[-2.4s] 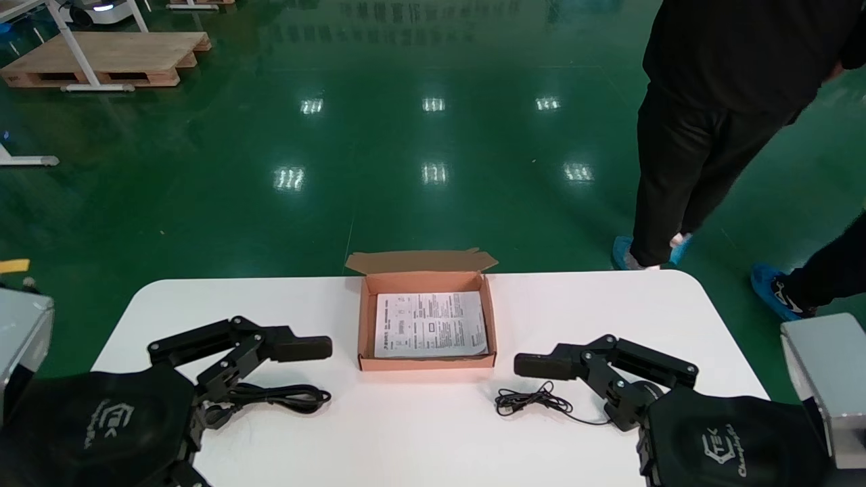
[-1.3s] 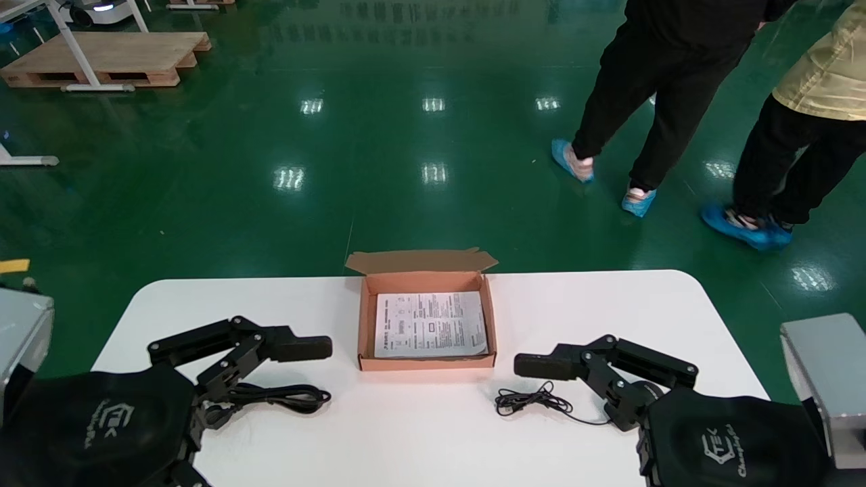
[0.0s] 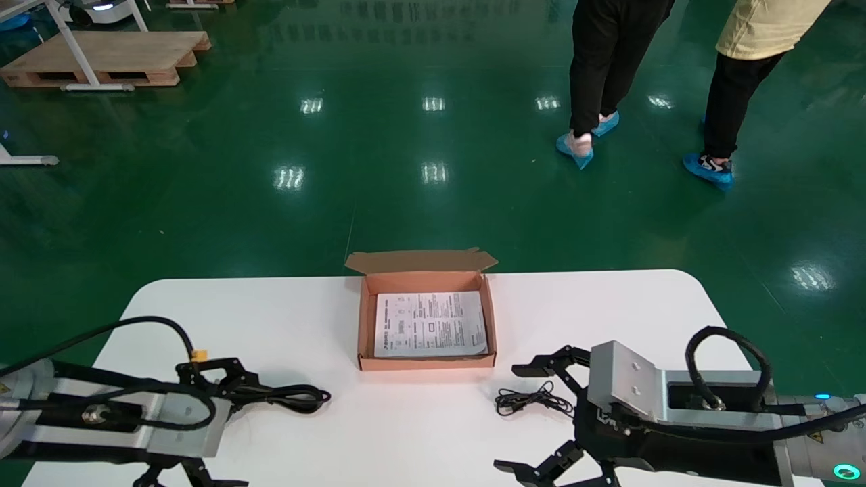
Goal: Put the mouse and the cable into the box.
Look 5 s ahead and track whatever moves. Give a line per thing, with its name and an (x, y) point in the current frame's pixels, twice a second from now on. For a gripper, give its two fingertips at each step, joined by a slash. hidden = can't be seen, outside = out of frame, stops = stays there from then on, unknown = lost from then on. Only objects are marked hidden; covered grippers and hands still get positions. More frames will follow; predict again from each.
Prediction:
black bundled power cable: (267, 400) (267, 400) (267, 400) (267, 400) (267, 400) (267, 400) (267, 400) (267, 400) (267, 400) (265, 382) (263, 350)
robot's left gripper: (235, 468)/(258, 399) (242, 431)/(257, 376) (260, 421)/(271, 370) (261, 421)/(274, 370) (259, 424)/(272, 373) (259, 424)/(272, 373) (259, 424)/(272, 373) (259, 423)/(272, 375) (263, 416)/(273, 381) (268, 405)/(271, 392) (268, 390)/(269, 383)
robot's right gripper: (507, 469)/(518, 395) outside/(514, 429) outside/(514, 444) outside/(517, 442) (502, 476)/(518, 415) (515, 440)/(529, 391) (519, 430)/(533, 384) (519, 428)/(533, 385) (517, 423)/(527, 391) (518, 413)/(522, 400) (524, 402)/(526, 396)

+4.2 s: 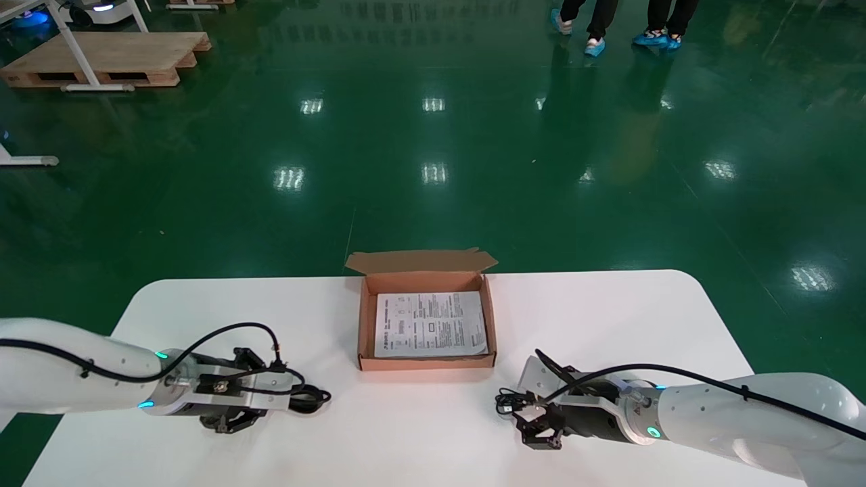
black bundled power cable: (267, 400) (264, 369) (262, 338) (315, 306) (383, 274) (428, 281) (438, 311) (431, 313) (435, 322) stops
black wired mouse: (633, 405) (629, 408) (625, 411) (635, 368) (648, 315) (599, 251) (635, 275) (586, 209) (586, 226) (517, 246) (432, 266)
robot's left gripper: (265, 411)/(272, 386) (269, 403)/(271, 395) (270, 356)/(271, 350) (347, 271)/(347, 265) (413, 267)/(413, 261) (416, 273)/(417, 268) (427, 298)/(429, 293) (422, 305)/(425, 298) (402, 290)/(408, 272) (276, 227)/(268, 190) (252, 225)/(239, 180)
robot's right gripper: (518, 419)/(525, 395) (519, 411)/(522, 403) (542, 372)/(545, 367) (603, 211)/(607, 206) (614, 163)/(619, 157) (613, 167)/(617, 162) (613, 167)/(617, 162) (613, 167)/(617, 162) (609, 168)/(613, 163) (546, 182)/(550, 176) (426, 224)/(428, 218)

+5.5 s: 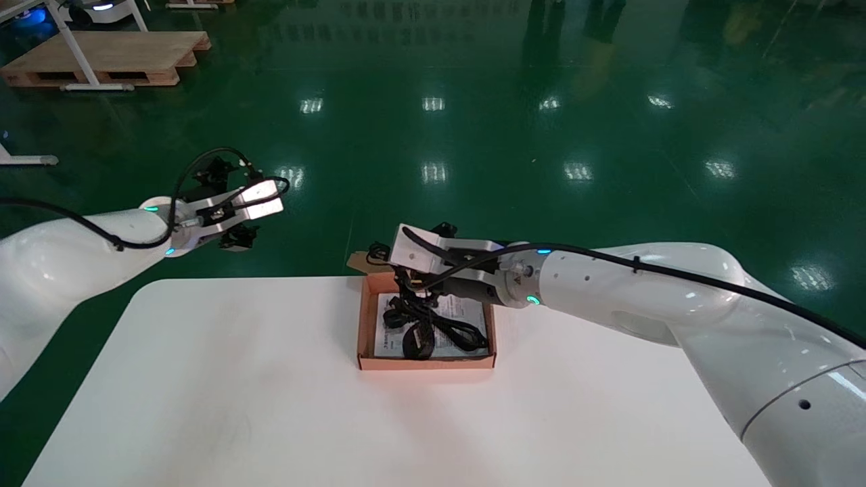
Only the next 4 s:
robot's left gripper: (252, 225)/(239, 180) (251, 225)/(238, 180) (253, 228)/(240, 183) (292, 270)/(271, 229) (337, 300)/(310, 260) (357, 319)/(330, 272) (337, 408)/(326, 319) outside/(309, 386) unknown
robot's right gripper: (404, 266)/(406, 260) (416, 275)/(417, 269) (415, 279)/(419, 267) (411, 308)/(424, 277) (418, 332)/(444, 285) (446, 360)/(473, 298) (497, 446)/(512, 347) outside/(534, 396) unknown

